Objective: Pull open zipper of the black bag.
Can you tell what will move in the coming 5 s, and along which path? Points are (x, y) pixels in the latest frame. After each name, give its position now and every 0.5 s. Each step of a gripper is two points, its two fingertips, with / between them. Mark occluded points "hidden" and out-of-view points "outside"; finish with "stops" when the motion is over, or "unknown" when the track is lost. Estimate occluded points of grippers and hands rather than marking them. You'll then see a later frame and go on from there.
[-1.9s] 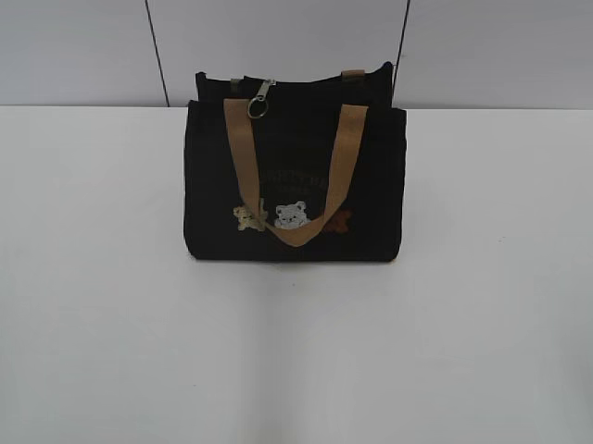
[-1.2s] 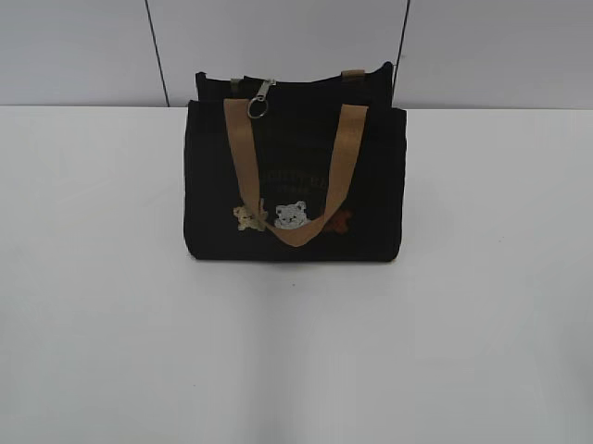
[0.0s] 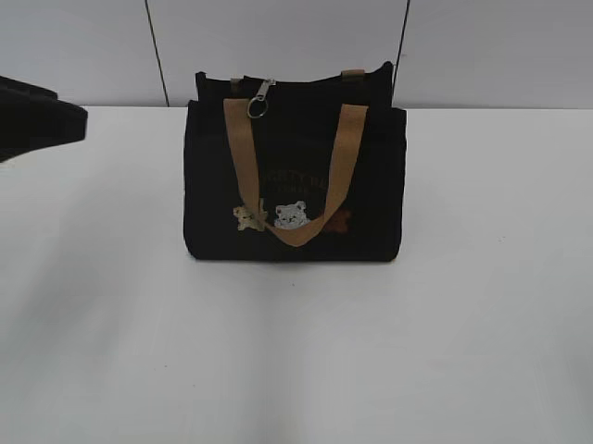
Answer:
robot's left gripper: (52, 90)/(79, 107) (135, 156)/(160, 178) (192, 161)/(208, 176) (207, 173)/(208, 174) (210, 173)/(211, 174) (212, 172)/(213, 173) (212, 172)/(213, 173) (212, 173)/(213, 174) stops
robot's right gripper: outside outside outside outside outside outside (447, 156)/(473, 123) (300, 129)/(322, 104) (253, 140)/(275, 120) (243, 135)/(265, 116) (238, 129)/(261, 114)

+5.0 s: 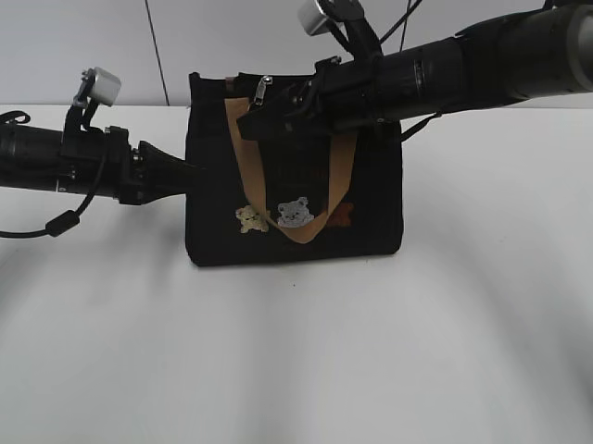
robot's left gripper: (210, 177)/(211, 178) (210, 178)/(211, 179) (210, 179)/(211, 180) (211, 179)/(211, 180) (211, 178)/(211, 179) (211, 177)/(212, 179) (212, 178)/(212, 179) (212, 179)/(213, 180) (212, 181)/(213, 182) (211, 182)/(212, 183) (183, 167)/(192, 171)
robot's right gripper: (238, 129)/(261, 114) (233, 130)/(256, 116) (227, 131)/(249, 117) (235, 128)/(253, 117) (244, 122)/(259, 114) (264, 105)/(264, 105) (279, 83)/(279, 83) (322, 78)/(322, 78) (399, 93)/(399, 93) (431, 99)/(432, 98) (434, 89)/(457, 79)

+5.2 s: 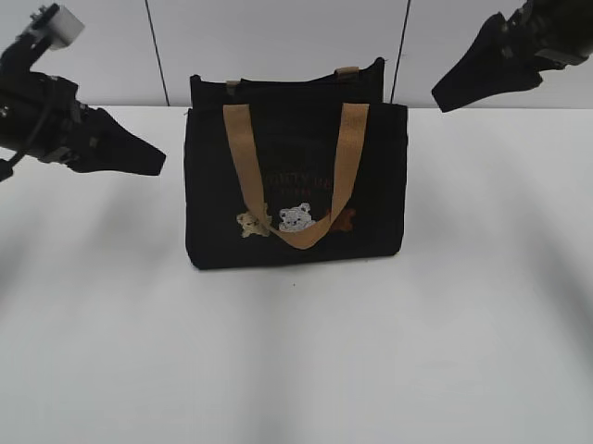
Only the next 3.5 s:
robot's left gripper: (157, 153)/(169, 158) (32, 165)/(62, 180) outside outside stops
robot's right gripper: (435, 100)/(462, 84) (494, 136)/(531, 108) outside outside stops

